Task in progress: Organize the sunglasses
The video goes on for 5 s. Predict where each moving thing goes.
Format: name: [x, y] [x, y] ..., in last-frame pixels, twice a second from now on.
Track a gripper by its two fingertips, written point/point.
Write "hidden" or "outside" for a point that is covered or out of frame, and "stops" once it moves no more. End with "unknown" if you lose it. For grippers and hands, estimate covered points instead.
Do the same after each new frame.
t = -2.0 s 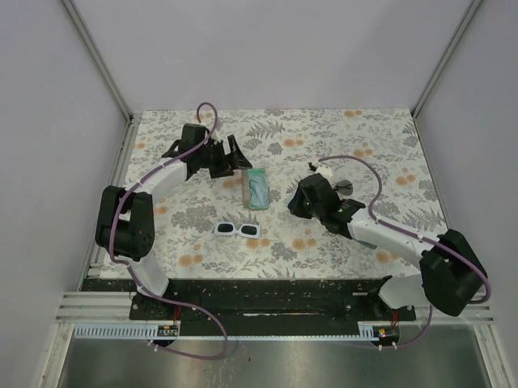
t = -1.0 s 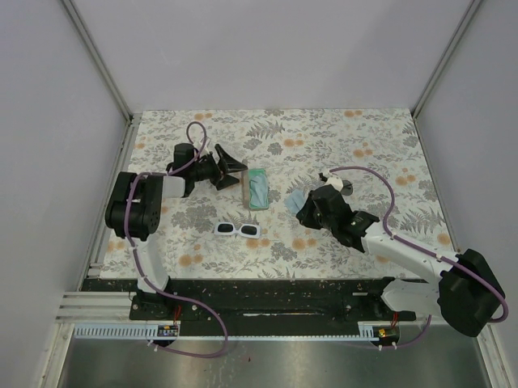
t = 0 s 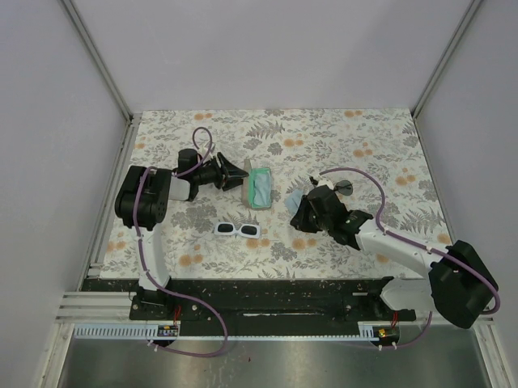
tan glasses case with green lining: [257, 188] [260, 188] [260, 188] [260, 188] [257, 191] [250, 197] [236, 183] [222, 173] [222, 173] [224, 175] [226, 177]
robot's left gripper: [245, 181]/[249, 174] [242, 183]/[248, 172] [242, 191]/[249, 177] [249, 187]/[255, 175] [253, 186]/[257, 176] [243, 193]/[247, 183] [225, 180]/[224, 169] [213, 174]/[210, 162] [214, 175]/[211, 163] [226, 183]/[226, 172] [226, 183]/[227, 172]
robot's right gripper: [291, 222]/[294, 222] [291, 221]/[299, 222] [292, 222]/[301, 223] [292, 223]/[301, 224] [292, 223]/[300, 224] [301, 221]/[313, 224] [256, 230]/[268, 226] [233, 233]/[240, 221] [237, 235]/[238, 231] [257, 228]/[259, 226] [247, 234]/[260, 219]

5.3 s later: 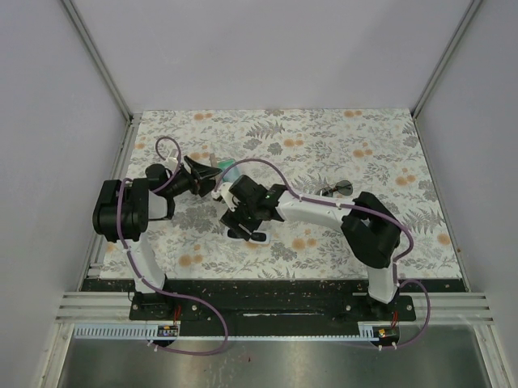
tan glasses case with green lining: [227, 178] [236, 185] [244, 194] [249, 207] [255, 220] [255, 221] [253, 219] [248, 217] [244, 215] [240, 214] [223, 204]
white-framed sunglasses: [247, 236] [261, 226] [272, 219] [264, 220] [257, 221] [257, 221] [256, 221] hidden hidden hidden hidden
robot's left gripper: [221, 180]/[221, 170] [220, 180]/[221, 170] [239, 195]/[242, 185] [246, 217]/[251, 208] [246, 217]/[251, 209] [246, 217]/[251, 209] [244, 217]/[250, 210] [240, 211]/[254, 208] [228, 211]/[252, 212] [229, 209]/[253, 214] [200, 198]/[225, 198]
robot's right gripper: [240, 236]/[250, 220] [252, 242]/[254, 238] [274, 210]/[278, 208] [265, 212]/[269, 212] [252, 221]/[256, 222] [246, 218]/[259, 221] [255, 211]/[270, 216] [283, 212]/[299, 218] [296, 224]/[313, 229] [297, 225]/[314, 230] [305, 227]/[328, 235]

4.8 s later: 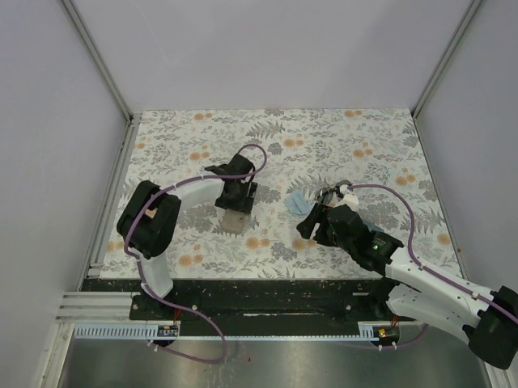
tan glasses case with green lining: [236, 212] [207, 194] stops
blue-grey glasses case with green lining: [355, 229] [355, 229] [355, 229] [355, 229] [355, 229] [334, 225] [298, 220] [267, 219] [264, 219] stops
robot's left gripper: [228, 208]/[246, 212] [208, 183]/[234, 183] [199, 190]/[227, 188] [185, 205]/[212, 200] [188, 212]/[215, 207] [187, 212]/[214, 207] [196, 212]/[221, 210] [202, 213]/[227, 211] [221, 220]/[245, 221] [239, 210]/[264, 220] [248, 210]/[271, 222]
robot's right gripper: [298, 226]/[316, 231] [323, 218]/[348, 231] [357, 207]/[371, 232] [362, 213]/[361, 241] [364, 215]/[355, 239] [353, 215]/[348, 233] [307, 196]/[318, 213] [253, 214]/[273, 223] [272, 201]/[295, 209] [308, 222]/[331, 230] [310, 227]/[333, 235]

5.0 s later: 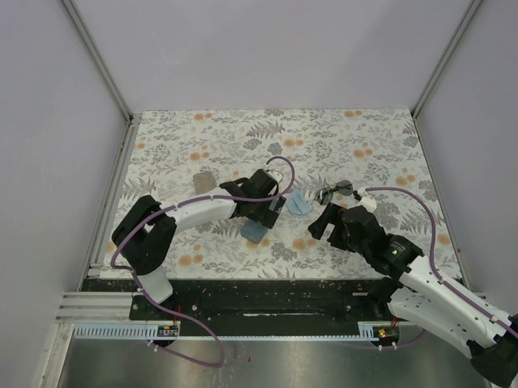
blue-grey glasses case with green lining: [261, 221] [261, 221] [267, 219] [276, 214] [283, 207] [281, 206] [280, 209] [273, 216] [267, 221] [261, 220] [253, 220]
robot's left gripper: [248, 210]/[271, 222] [251, 213]/[271, 223] [256, 215]/[273, 221] [270, 215]/[283, 215] [275, 208]/[286, 206] [272, 207]/[283, 204] [273, 209]/[283, 206] [262, 216]/[273, 213] [260, 220]/[271, 216] [250, 216]/[264, 213] [236, 212]/[256, 209]
robot's right gripper: [310, 227]/[333, 235] [310, 230]/[333, 239] [307, 231]/[330, 239] [291, 230]/[310, 234] [283, 217]/[296, 219] [287, 218]/[295, 220] [291, 238]/[299, 241] [301, 223]/[315, 228] [319, 209]/[330, 214] [304, 208]/[313, 211] [303, 208]/[304, 208]

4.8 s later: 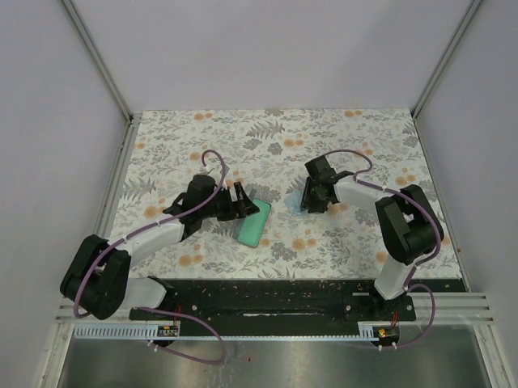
light blue cleaning cloth: [298, 203] [298, 206] [301, 214] [304, 221] [304, 222] [310, 237] [310, 238] [310, 238] [308, 235] [309, 237] [311, 239]
robot's left gripper: [241, 212]/[258, 209] [229, 202]/[250, 201] [254, 200]/[275, 205] [279, 201]/[296, 207] [286, 202]/[299, 206] [298, 209]/[309, 213] [305, 218]/[313, 222] [312, 227]/[315, 229] [310, 225]/[310, 225] [293, 217]/[293, 217] [292, 221]/[298, 224]
robot's right gripper: [302, 209]/[309, 211] [305, 214]/[305, 214] [311, 233]/[326, 238] [317, 224]/[326, 227] [313, 231]/[313, 231] [319, 250]/[319, 250] [320, 251]/[320, 251] [320, 251]/[320, 251] [322, 248]/[322, 248] [316, 244]/[329, 250] [328, 240]/[338, 244]

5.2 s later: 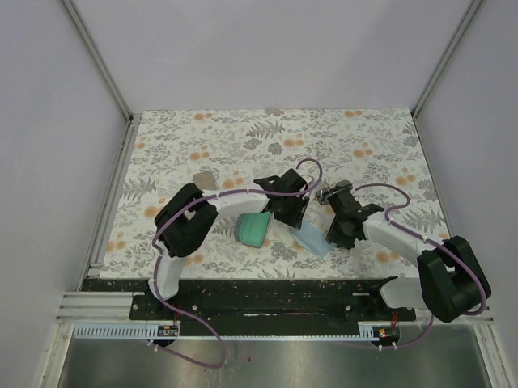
light blue cleaning cloth: [312, 239] [311, 239] [310, 239] [309, 238] [309, 232] [309, 235] [309, 236] [309, 237] [307, 231] [304, 218] [304, 193]
robot's left gripper: [291, 224]/[299, 227] [293, 220]/[302, 224] [304, 219]/[307, 220] [303, 220]/[303, 220] [293, 198]/[293, 198] [288, 223]/[297, 227] [293, 221]/[301, 224] [303, 223]/[303, 223] [301, 221]/[301, 221] [292, 202]/[292, 202] [291, 183]/[291, 183]
robot's right gripper: [330, 242]/[337, 245] [329, 241]/[329, 241] [329, 240]/[329, 240] [329, 240]/[329, 240] [321, 212]/[321, 212] [327, 233]/[327, 233] [326, 235]/[326, 235] [326, 235]/[326, 235] [326, 235]/[326, 235] [320, 216]/[320, 216] [320, 186]/[320, 186]

